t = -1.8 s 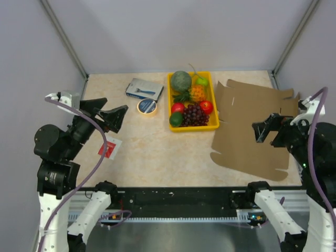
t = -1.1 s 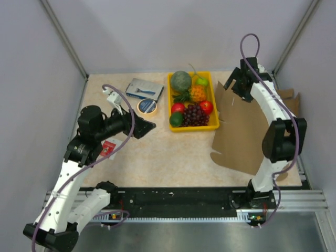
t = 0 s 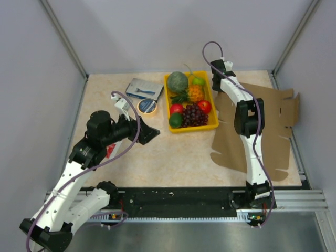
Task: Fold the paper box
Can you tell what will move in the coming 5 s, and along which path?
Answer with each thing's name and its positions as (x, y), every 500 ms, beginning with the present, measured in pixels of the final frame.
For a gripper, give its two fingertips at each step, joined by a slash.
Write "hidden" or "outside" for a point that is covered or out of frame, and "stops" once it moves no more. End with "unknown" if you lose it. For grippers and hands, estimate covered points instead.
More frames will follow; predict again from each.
brown cardboard box blank: (253, 129) (256, 129) (258, 126) (253, 123) (243, 125) (232, 127) (209, 128) (198, 133) (187, 140) (179, 144) (177, 144)
robot's left gripper: (147, 126)/(159, 131) (158, 128)/(169, 132) (191, 115)/(203, 121) (205, 113)/(219, 127) (206, 108)/(217, 116) (206, 106)/(206, 106) (177, 108)/(177, 108) (147, 119)/(147, 119) (143, 126)/(143, 126) (138, 125)/(138, 125) (115, 101)/(135, 113)
robot's right gripper: (219, 90)/(221, 91) (234, 82)/(234, 82) (247, 87)/(247, 87) (234, 92)/(234, 92) (223, 97)/(223, 97) (217, 97)/(218, 98) (213, 104)/(234, 101) (200, 105)/(213, 87) (193, 92)/(198, 75) (191, 96)/(191, 94) (197, 98)/(197, 98)

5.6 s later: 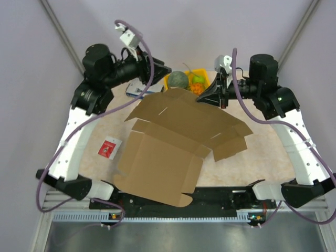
brown cardboard box blank: (174, 145) (180, 135) (182, 133) (183, 132) (183, 133) (183, 134) (188, 133) (192, 132) (192, 132) (192, 135) (191, 140)
robot's left gripper: (163, 62)/(169, 68) (178, 77)/(178, 82) (183, 73)/(184, 78) (185, 80)/(185, 80) (187, 83)/(187, 83) (186, 83)/(186, 83) (172, 75)/(174, 80) (138, 100)/(142, 99) (159, 113)/(160, 113) (166, 117)/(167, 118) (162, 122)/(163, 122)
robot's right gripper: (196, 99)/(196, 99) (194, 84)/(194, 84) (193, 82)/(193, 82) (192, 83)/(192, 83) (204, 83)/(210, 71) (191, 90)/(195, 78) (190, 87)/(190, 87) (200, 86)/(200, 86) (200, 86)/(200, 86) (201, 86)/(201, 86) (193, 94)/(193, 94)

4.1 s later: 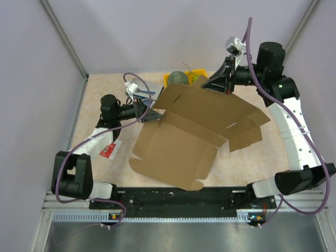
brown cardboard box blank: (192, 132) (192, 136) (191, 141) (191, 143) (183, 147) (180, 148) (164, 138) (180, 132) (191, 133) (201, 136) (196, 140)
robot's left gripper: (161, 115)/(162, 115) (166, 117)/(167, 117) (161, 128)/(162, 128) (140, 135)/(147, 134) (130, 129)/(143, 129) (121, 130)/(136, 128) (117, 129)/(132, 128) (95, 120)/(112, 118) (89, 120)/(107, 118) stops
robot's right gripper: (201, 85)/(201, 85) (201, 87)/(201, 87) (190, 98)/(190, 98) (182, 101)/(182, 101) (171, 108)/(171, 108) (163, 108)/(163, 108) (149, 95)/(149, 95) (175, 84)/(175, 84) (191, 78)/(191, 78) (204, 89)/(204, 89) (201, 95)/(201, 95)

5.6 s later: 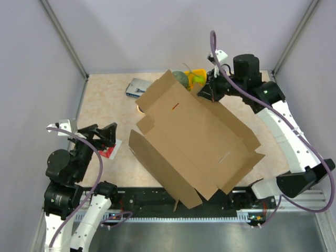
brown cardboard box blank: (193, 141) (195, 140) (194, 138) (193, 143) (192, 151) (190, 156) (188, 158) (187, 164) (186, 163) (186, 159) (186, 158)
robot's left gripper: (97, 124)/(114, 122) (109, 122)/(125, 122) (139, 111)/(151, 112) (142, 99)/(154, 100) (146, 103)/(158, 106) (149, 115)/(149, 115) (147, 121)/(147, 121) (148, 130)/(148, 130) (144, 129)/(144, 129) stops
robot's right gripper: (198, 94)/(198, 94) (205, 94)/(205, 94) (200, 88)/(200, 87) (194, 89)/(194, 88) (185, 103)/(185, 103) (180, 110)/(183, 104) (183, 114)/(186, 109) (183, 121)/(184, 118) (188, 118)/(206, 118) (199, 114)/(203, 128) (197, 112)/(198, 122)

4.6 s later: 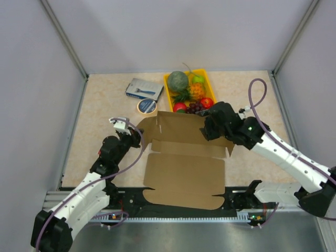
brown cardboard box blank: (186, 159) (186, 158) (189, 158) (193, 160) (193, 160) (194, 161) (198, 162) stops
robot's left gripper: (142, 129)/(142, 129) (142, 128)/(142, 128) (142, 128)/(142, 128) (146, 134)/(150, 135) (135, 130)/(141, 130) (145, 129)/(147, 129) (157, 136)/(158, 136) (158, 144)/(163, 146) (162, 143)/(167, 146) (161, 143)/(169, 146) (163, 142)/(169, 145)
robot's right gripper: (198, 113)/(201, 127) (196, 113)/(197, 122) (195, 116)/(195, 116) (198, 121)/(198, 121) (200, 122)/(200, 122) (199, 122)/(199, 122) (200, 123)/(200, 123) (200, 124)/(200, 124) (201, 127)/(201, 127) stops

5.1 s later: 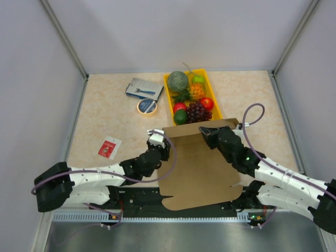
robot's left gripper: (164, 141)/(170, 143) (162, 140)/(170, 140) (164, 138)/(164, 138) (164, 137)/(165, 137) (159, 149)/(176, 151) (157, 136)/(171, 137) (164, 135)/(172, 133) (165, 137)/(167, 136) (158, 138)/(168, 137) (158, 141)/(171, 147) (158, 143)/(168, 145)
robot's right gripper: (201, 128)/(201, 128) (201, 130)/(201, 130) (200, 129)/(200, 129) (202, 130)/(202, 130) (202, 131)/(202, 131) (202, 132)/(203, 133) (203, 132)/(203, 134) (202, 132)/(202, 135) (200, 137)/(212, 144) (218, 137)/(236, 135) (239, 123)/(261, 129)

